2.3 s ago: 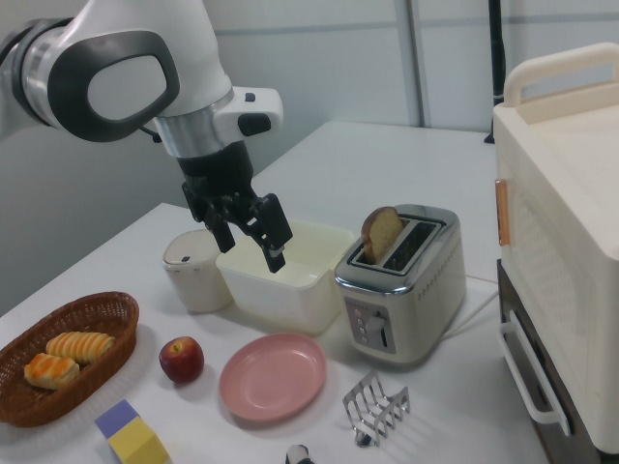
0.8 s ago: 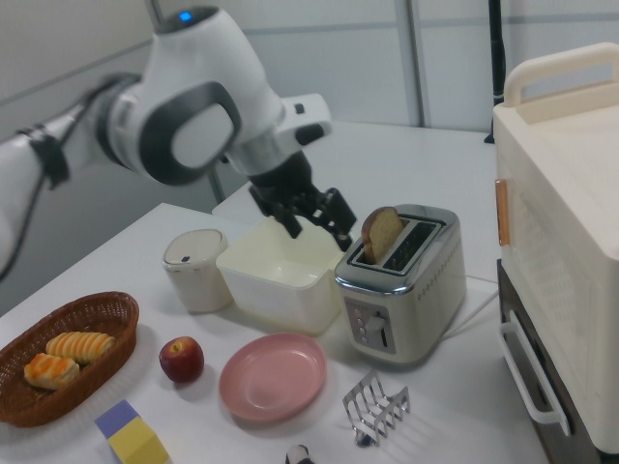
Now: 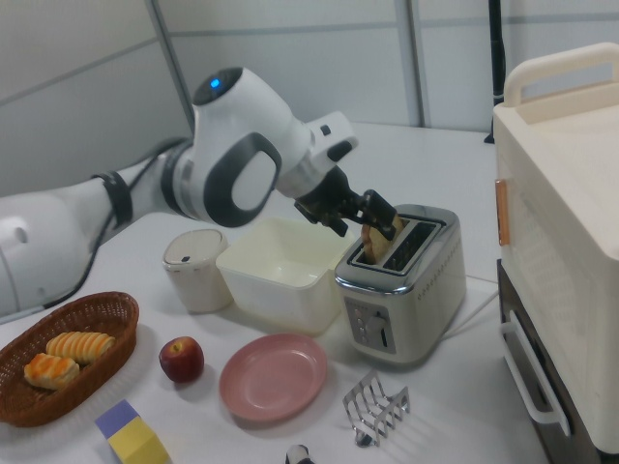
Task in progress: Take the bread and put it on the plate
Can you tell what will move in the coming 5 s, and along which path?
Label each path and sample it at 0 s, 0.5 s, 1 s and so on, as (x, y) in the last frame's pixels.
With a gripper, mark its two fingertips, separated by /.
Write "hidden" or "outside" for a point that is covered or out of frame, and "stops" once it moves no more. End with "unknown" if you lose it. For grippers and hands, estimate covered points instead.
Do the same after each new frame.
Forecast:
slice of bread: (386, 250) (386, 250) (386, 250) (386, 250) (386, 250) (386, 250) (388, 250) (385, 239) (369, 204) (354, 169) (313, 189)
gripper: (391, 235)/(347, 233) (389, 235)/(346, 233) (386, 229)/(345, 231) (395, 229)/(354, 232) (397, 232)/(356, 236) (393, 232)/(362, 236) (382, 235)/(377, 236) (382, 230)/(378, 231) (370, 176)/(366, 177) (342, 133)/(338, 133) (295, 170)/(291, 170)

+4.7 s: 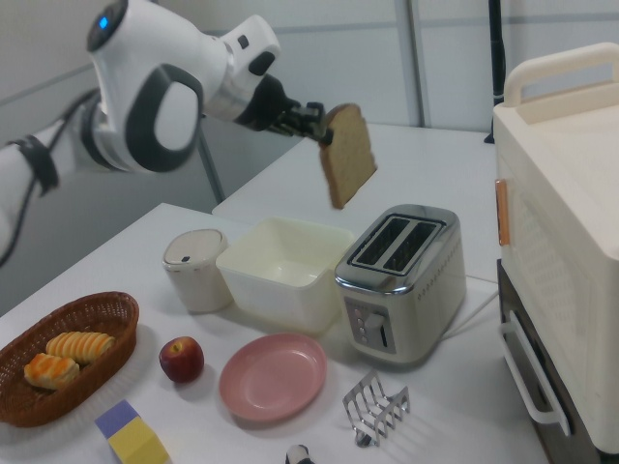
slice of bread: (348, 155) (290, 213) (275, 264) (261, 315) (276, 333) (286, 350) (290, 364) (278, 372) (269, 378) stops
gripper: (329, 139)/(324, 139) (277, 187)/(272, 187) (250, 245)/(245, 245) (256, 286)/(251, 287) (271, 305)/(266, 305) (285, 314)/(280, 315) (299, 315)/(270, 320) (305, 309)/(261, 317) (305, 307)/(261, 315) (300, 266)/(258, 262) (263, 232)/(223, 209)

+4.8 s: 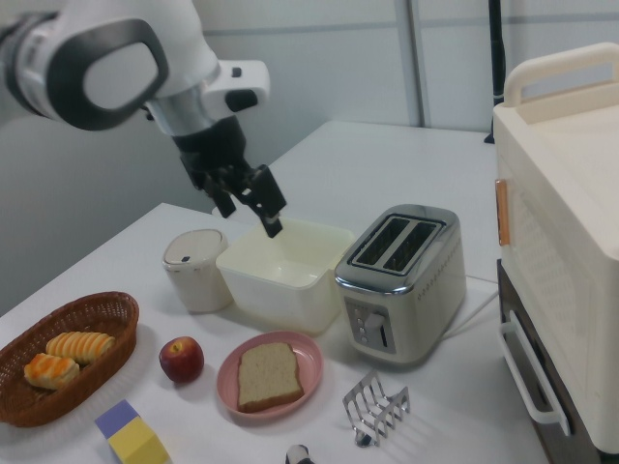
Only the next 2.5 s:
gripper: (275, 232)/(233, 215) (244, 230)/(206, 205) (218, 236)/(181, 214) (219, 238)/(181, 216) (212, 239)/(175, 217) (216, 244)/(179, 222)

